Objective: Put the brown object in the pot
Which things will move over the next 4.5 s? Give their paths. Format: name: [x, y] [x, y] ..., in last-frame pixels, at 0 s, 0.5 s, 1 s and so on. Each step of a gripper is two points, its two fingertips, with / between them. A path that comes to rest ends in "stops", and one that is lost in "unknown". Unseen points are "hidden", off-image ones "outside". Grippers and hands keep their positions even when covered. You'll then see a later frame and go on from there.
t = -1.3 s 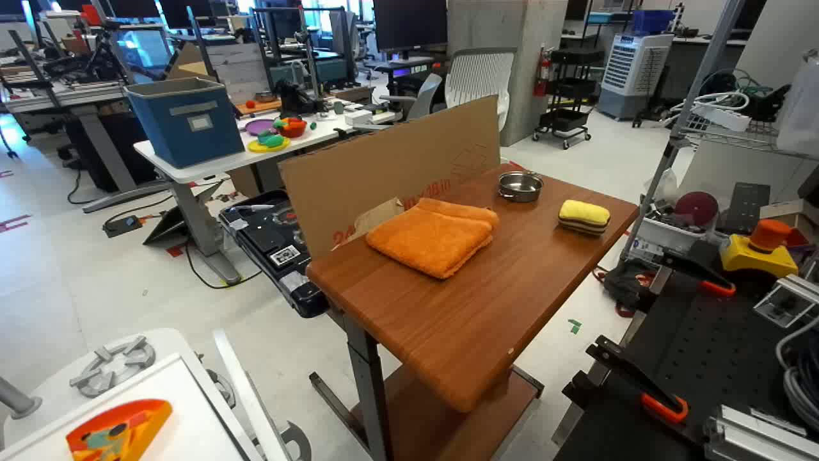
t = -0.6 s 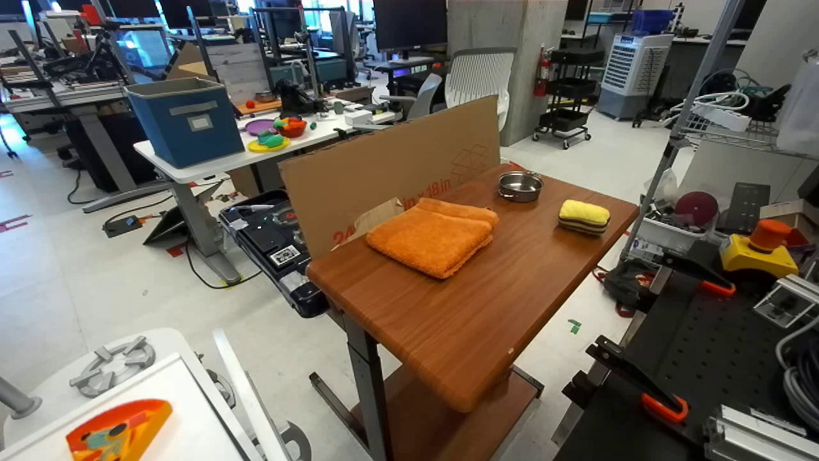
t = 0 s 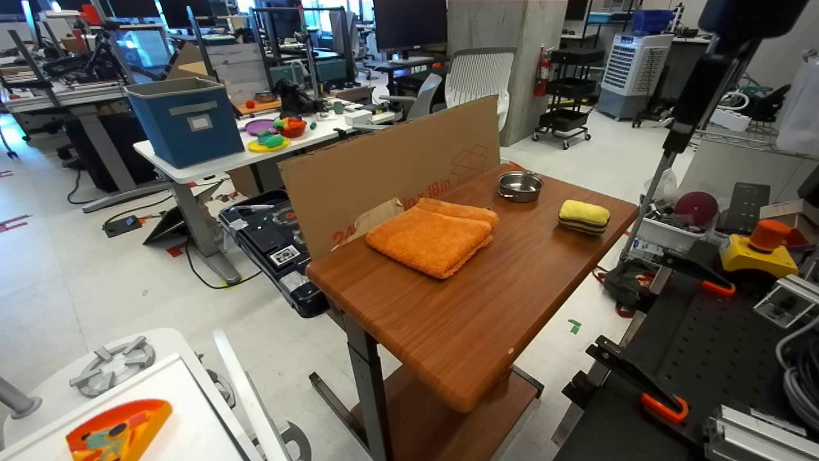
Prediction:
yellow and brown sponge: [584, 216] [584, 216] [584, 216] [583, 217] [578, 215] [570, 183] [550, 160] [532, 157] [522, 175] [519, 184]
gripper: [697, 121]/[675, 147] [640, 167]/[615, 190] [618, 188]/[593, 208] [603, 212]/[581, 234] [589, 221]/[580, 230] [577, 191]/[572, 196] [559, 159]/[553, 163] [535, 162]/[530, 165] [535, 170]/[519, 181] [549, 161]/[521, 179]

